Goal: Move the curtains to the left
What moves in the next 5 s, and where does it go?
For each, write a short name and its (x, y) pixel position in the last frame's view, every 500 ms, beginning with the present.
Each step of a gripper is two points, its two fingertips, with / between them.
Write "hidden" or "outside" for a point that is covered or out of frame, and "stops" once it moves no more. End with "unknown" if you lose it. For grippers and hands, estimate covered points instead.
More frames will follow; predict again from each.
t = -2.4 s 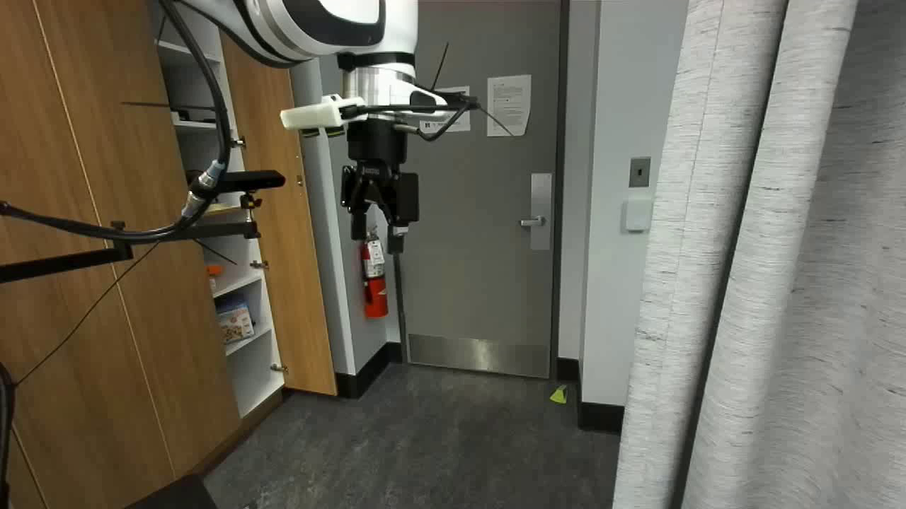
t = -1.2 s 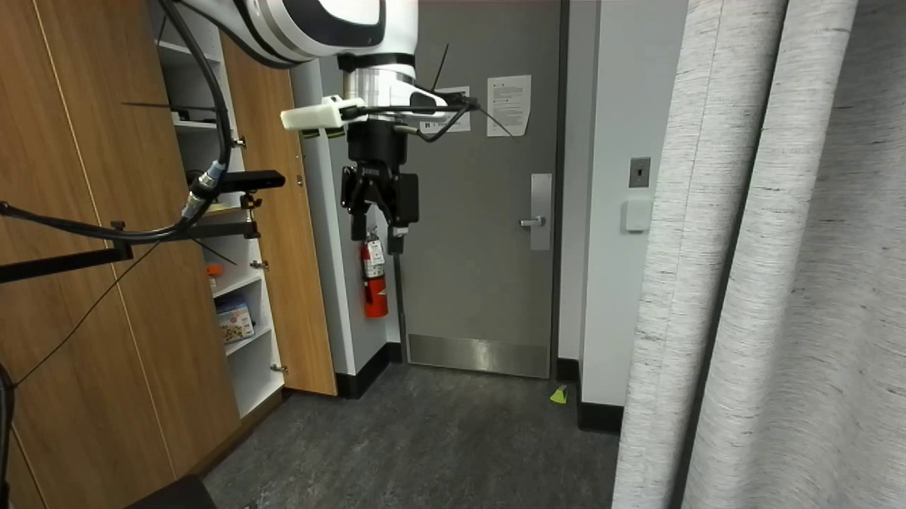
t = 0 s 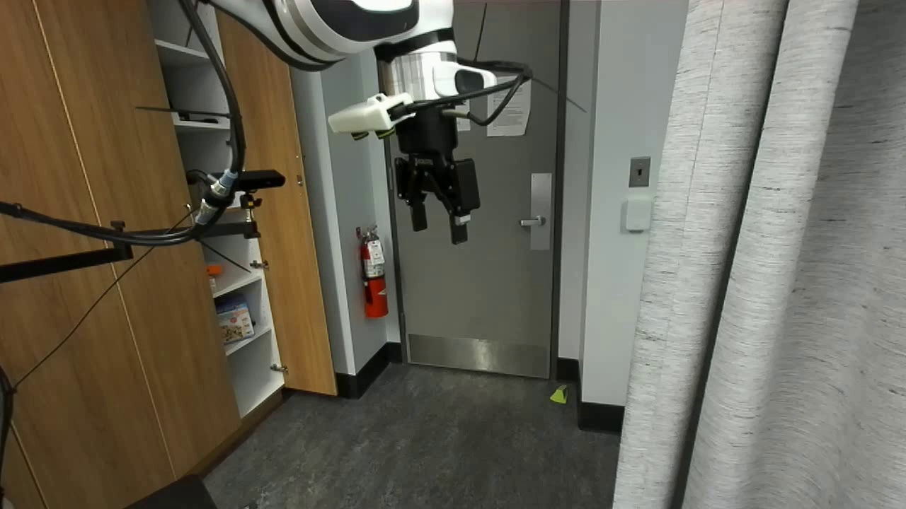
gripper: (460, 243)/(423, 232) (516, 224)/(475, 215) (580, 199)/(531, 196) (617, 185)/(564, 189) (645, 167)/(589, 172) (704, 131)/(636, 141) (716, 108)/(645, 128) (714, 95)/(646, 119) (722, 78)/(655, 102) (745, 68)/(678, 93) (731, 91)/(703, 100)

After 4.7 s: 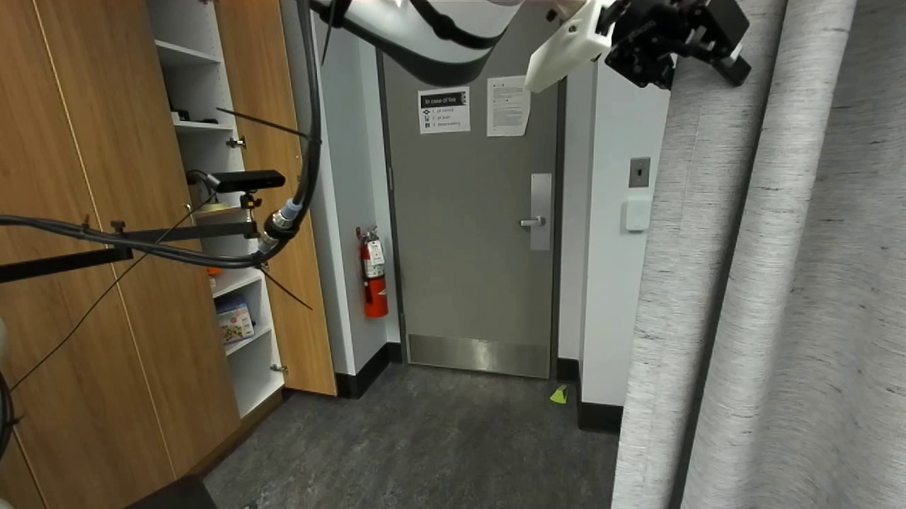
light grey curtain: (779, 263) (771, 262) (747, 260) (723, 258) (705, 257) (690, 256) (676, 255) (666, 255) (658, 255) (650, 255) (638, 254)
gripper: (744, 76)/(694, 94) (703, 119)/(695, 121) (637, 142)/(636, 143) (574, 143)/(573, 143) (531, 137)/(530, 138) (507, 132)/(505, 133) (482, 125)/(481, 126) (452, 138)/(452, 138) (437, 133)/(436, 134) (422, 128)/(421, 129) (401, 121)/(400, 122)

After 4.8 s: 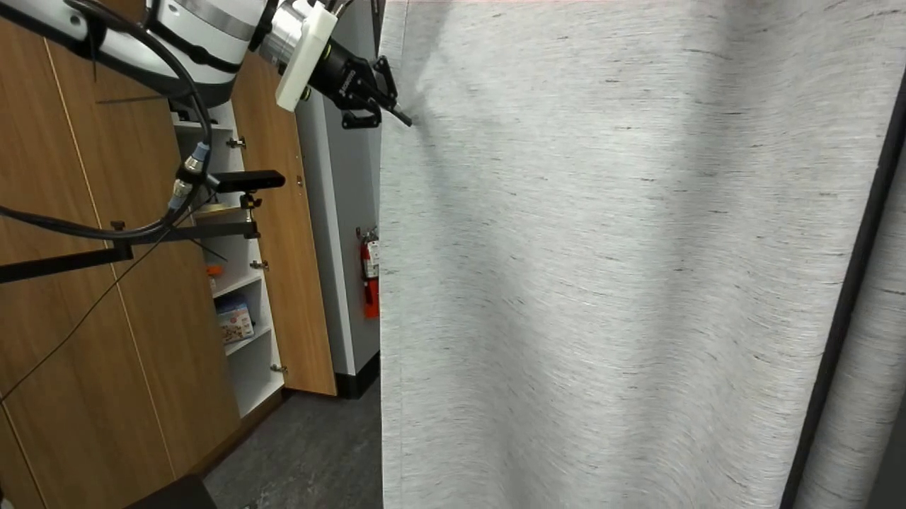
light grey curtain: (643, 255) (631, 253) (624, 252) (622, 251) (621, 250) (620, 250) (620, 250) (620, 250) (620, 250) (627, 251) (639, 252)
gripper: (410, 124)/(409, 125) (379, 143)/(379, 143) (363, 137)/(362, 138) (357, 134)/(356, 135) (353, 132)/(352, 133) (353, 132)/(352, 133) (351, 131)/(350, 132) (351, 131)/(350, 132) (350, 131)/(350, 131) (350, 130)/(349, 131) (342, 186)/(333, 197)

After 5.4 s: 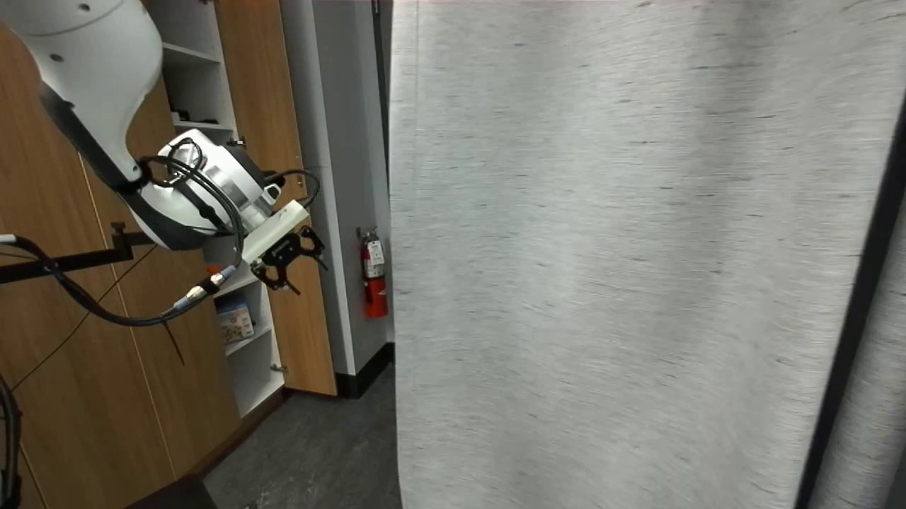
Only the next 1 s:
light grey curtain: (648, 253) (711, 254) (695, 253)
gripper: (325, 267)/(301, 288) (323, 311)/(293, 337) (323, 305)/(293, 332)

